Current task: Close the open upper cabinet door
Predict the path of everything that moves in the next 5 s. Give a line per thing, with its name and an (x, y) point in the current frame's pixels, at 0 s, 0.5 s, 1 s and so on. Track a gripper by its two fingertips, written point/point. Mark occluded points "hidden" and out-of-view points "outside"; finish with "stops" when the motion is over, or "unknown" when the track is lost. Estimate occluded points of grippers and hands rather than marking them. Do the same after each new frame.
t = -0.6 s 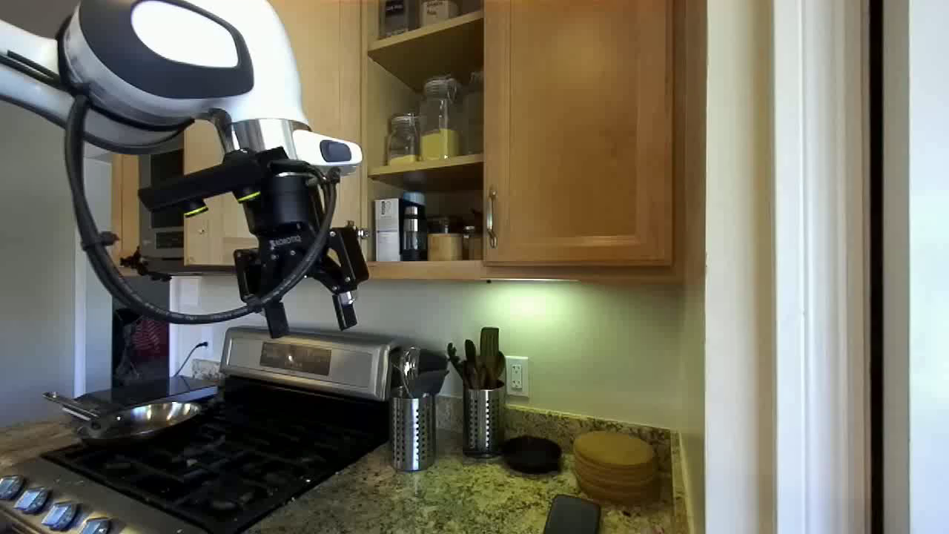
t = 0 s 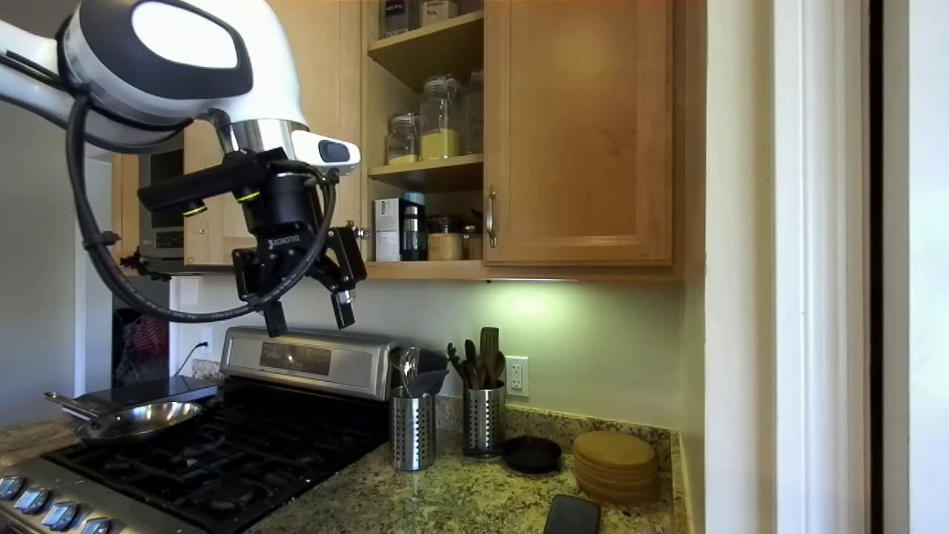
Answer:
black two-finger gripper: (279, 334)/(344, 326) (268, 275)/(330, 266) (257, 216)/(317, 205) (245, 188)/(304, 177) (234, 181)/(291, 171) (217, 167)/(274, 159) (184, 142)/(244, 141) (156, 121)/(217, 127) (153, 117)/(217, 120) (162, 121)/(234, 116) (176, 124)/(250, 112)

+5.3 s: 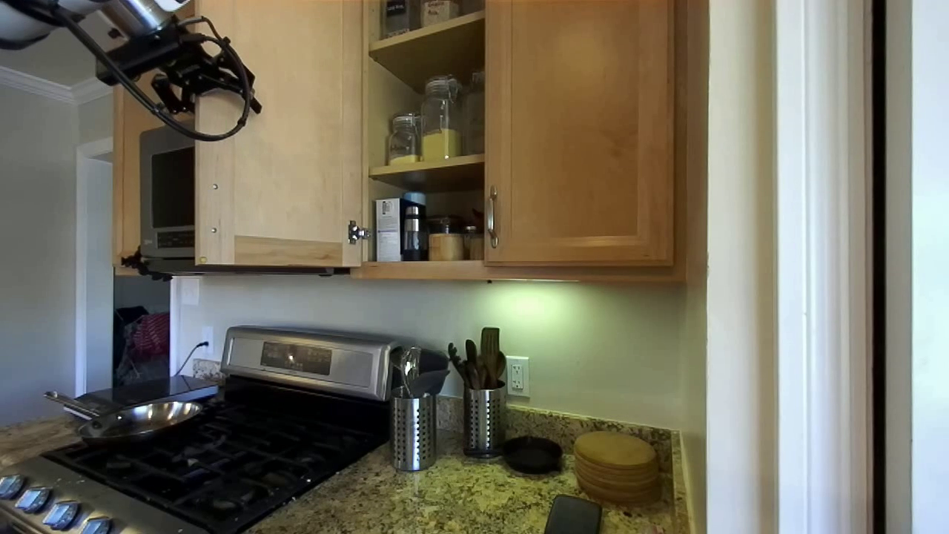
wooden cabinet door with metal handle: (279, 131) (290, 131) (318, 131) (338, 131) (342, 131) (345, 131) (363, 131) (388, 131) (397, 131) stops
black two-finger gripper: (193, 126)/(258, 111) (221, 122)/(276, 103) (280, 139)/(324, 118) (321, 171)/(357, 146) (326, 168)/(356, 147) (332, 162)/(356, 141) (357, 183)/(386, 159) (385, 205)/(420, 177) (354, 198)/(391, 177) (294, 231)/(336, 223) (243, 274)/(288, 273)

